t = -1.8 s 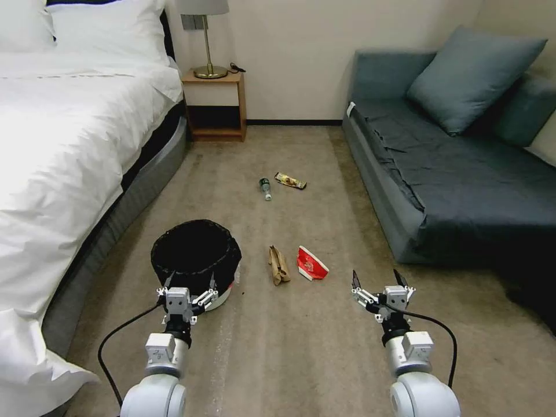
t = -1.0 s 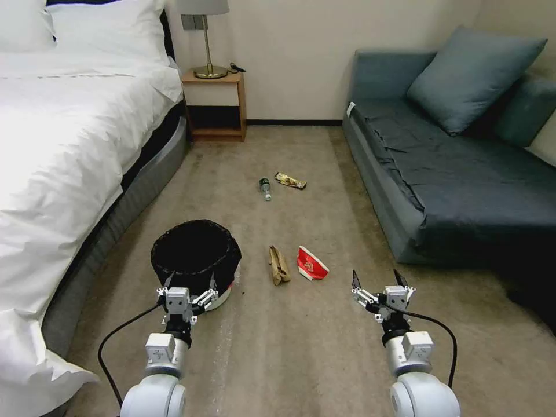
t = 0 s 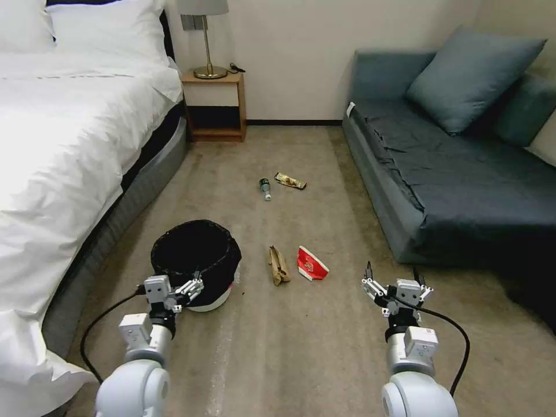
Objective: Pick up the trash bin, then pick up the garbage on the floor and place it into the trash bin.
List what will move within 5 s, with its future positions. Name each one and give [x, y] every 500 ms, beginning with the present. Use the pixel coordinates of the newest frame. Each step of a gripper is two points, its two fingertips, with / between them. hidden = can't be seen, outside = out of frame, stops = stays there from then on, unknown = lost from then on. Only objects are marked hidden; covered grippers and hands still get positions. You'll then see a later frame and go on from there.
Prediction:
trash bin with black liner: [196, 264] [196, 264] [196, 264] [196, 264] [196, 264] [195, 264] [191, 261] [187, 259] [180, 260] [172, 263] [170, 263]
red and white paper container: [312, 264] [312, 264] [312, 264] [312, 264] [312, 264] [312, 264] [312, 264] [312, 264] [312, 264] [312, 264] [313, 275]
robot's left gripper: [161, 274]/[199, 269] [136, 271]/[177, 263] [126, 263]/[160, 248] [131, 257]/[160, 241] [149, 257]/[176, 242] [154, 264]/[171, 254] [165, 260]/[168, 259] [164, 260]/[165, 260] [127, 254]/[128, 254] [124, 259]/[126, 259] [123, 265]/[124, 265]
robot's right gripper: [415, 271]/[370, 266] [404, 275]/[359, 274] [398, 280]/[354, 280] [402, 279]/[358, 279] [403, 276]/[359, 275] [405, 274]/[361, 273] [405, 274]/[361, 272] [405, 274]/[362, 272] [403, 270]/[360, 268] [398, 274]/[354, 273] [389, 276]/[346, 277]

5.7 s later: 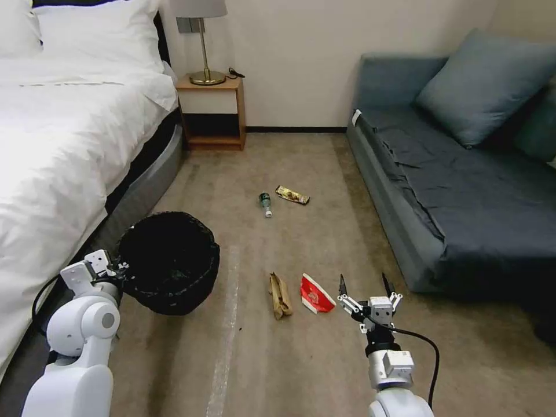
trash bin with black liner: [169, 263] [169, 262] [171, 263] [170, 267] [168, 270] [168, 272] [171, 274] stops
red and white paper container: [316, 295] [319, 313] [319, 313] [318, 313] [317, 313] [322, 303] [287, 267] [205, 249] [172, 281] [177, 286] [181, 290]
brown paper bag: [280, 296] [281, 314] stops
robot's left gripper: [123, 264]/[124, 263] [124, 262]/[125, 262] [127, 264]/[128, 263] [124, 272]/[125, 271] [123, 274]/[124, 273] [124, 274]/[125, 273] [125, 275]/[127, 274] stops
robot's right gripper: [385, 277]/[343, 278] [381, 272]/[341, 276] [348, 286]/[317, 293] [349, 303]/[324, 316] [333, 314]/[320, 322] [329, 317]/[329, 317] [311, 269]/[310, 269] [186, 263]/[185, 264] [192, 276]/[181, 283] [293, 232]/[264, 244] [298, 301]/[270, 314]

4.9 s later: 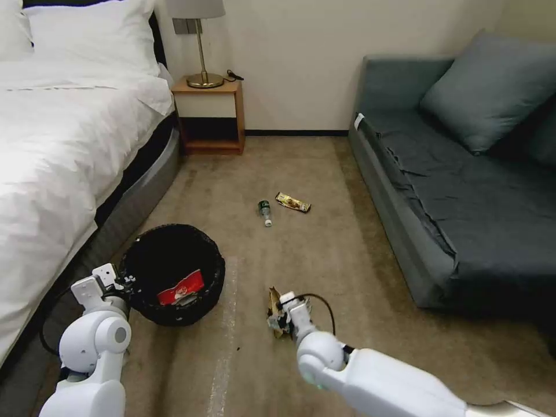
brown paper bag: [281, 314] [281, 314] [281, 314] [279, 314] [280, 308] [275, 270] [200, 246] [181, 272] [185, 286] stops
robot's left gripper: [128, 277]/[129, 276] [126, 281]/[127, 280] [120, 284]/[121, 283] [120, 285]/[121, 285] [119, 287]/[121, 286] [119, 285]/[120, 284] [127, 282]/[129, 282] [129, 283]/[130, 282] [131, 282]/[132, 282] [127, 279]/[128, 279] [126, 279]/[127, 279]
robot's right gripper: [301, 295]/[272, 308] [287, 308]/[261, 322] [283, 314]/[267, 324] [281, 322]/[279, 324] [282, 319]/[282, 319] [294, 274]/[294, 275] [199, 263]/[198, 263] [187, 283]/[180, 287] [222, 230]/[193, 242] [391, 181]/[343, 186] [400, 246]/[351, 243]

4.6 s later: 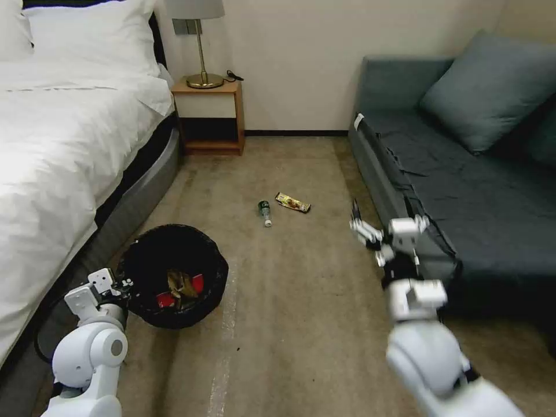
trash bin with black liner: [174, 276] [172, 276] [172, 278] [171, 278] [169, 277] [165, 274] [166, 274] [165, 274] [164, 278] [164, 279] [161, 282]
red and white paper container: [181, 292] [179, 292] [179, 293] [178, 294] [176, 292] [173, 290] [174, 290] [173, 291] [171, 294] stops
brown paper bag: [182, 286] [180, 285] [180, 287] [179, 287] [177, 286] [174, 284] [175, 284] [174, 285] [173, 288] stops
plastic bottle with green label: [265, 213] [266, 214] [265, 223] [264, 237] [262, 258] [261, 284] [260, 320] [260, 332] stops
yellow snack wrapper: [294, 203] [294, 204] [294, 212] [294, 224] [295, 243] [297, 266] [301, 297] [302, 308] stops
robot's left gripper: [126, 279]/[128, 278] [125, 279]/[126, 278] [126, 280]/[127, 279] [124, 280]/[125, 280] [119, 279]/[121, 278] [118, 278]/[119, 277] [119, 277]/[120, 276] [118, 277]/[119, 277] [117, 282]/[119, 281] [118, 283]/[119, 282] [115, 287]/[117, 286]
robot's right gripper: [407, 203]/[357, 206] [397, 248]/[348, 246] [393, 248]/[345, 247] [388, 246]/[341, 246] [382, 245]/[336, 246] [378, 245]/[333, 247] [376, 245]/[331, 247] [362, 241]/[320, 246] [316, 279]/[282, 283] [299, 301]/[270, 310] [302, 300]/[277, 314]

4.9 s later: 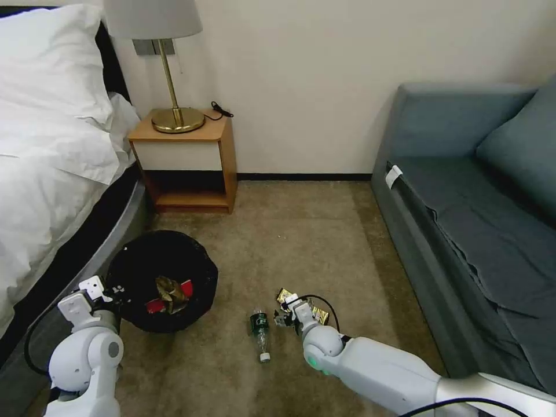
trash bin with black liner: [162, 281] [161, 282] [162, 281] [162, 282] [162, 283] [162, 283] [165, 283] [167, 283] [174, 282] stops
red and white paper container: [169, 297] [169, 298] [170, 296] [170, 298] [169, 299] [170, 299] [172, 299] [175, 299] [181, 298] stops
brown paper bag: [171, 292] [170, 293] [172, 291] [171, 293] [171, 294] [172, 294] [174, 294] [176, 294] [181, 293] stops
plastic bottle with green label: [261, 334] [261, 334] [261, 334] [261, 334] [260, 334] [261, 319] [266, 281] [270, 243] [209, 263] [183, 280] [184, 286]
robot's left gripper: [116, 286]/[117, 286] [115, 287]/[116, 287] [117, 285]/[118, 284] [116, 288]/[117, 287] [116, 288]/[118, 287] [117, 288]/[118, 288] [117, 287]/[118, 287] [122, 287]/[123, 286] [132, 285]/[134, 284] stops
robot's right gripper: [303, 298]/[277, 311] [305, 299]/[283, 314] [295, 296]/[267, 308] [271, 326]/[244, 343] [272, 329]/[249, 346] [269, 335]/[259, 343] [272, 319]/[266, 323] [276, 253]/[269, 256] [190, 269]/[181, 274] [198, 277]/[179, 290] [221, 222]/[184, 238]

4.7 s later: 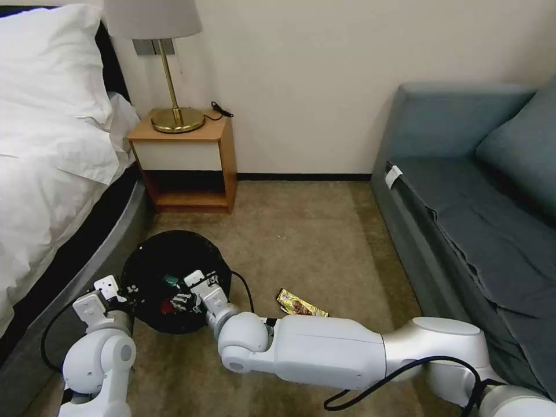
yellow snack wrapper: [302, 309] [302, 309] [302, 309] [302, 312] [302, 318] [304, 332] stops
robot's right gripper: [201, 271]/[174, 289] [277, 176]/[238, 187] [379, 184]/[333, 189] [404, 236]/[355, 233] [397, 237]/[349, 235] [393, 235]/[346, 234] [348, 229]/[314, 240] [302, 279]/[283, 299] [313, 315]/[299, 339] [321, 321]/[308, 345] [319, 327]/[306, 351]

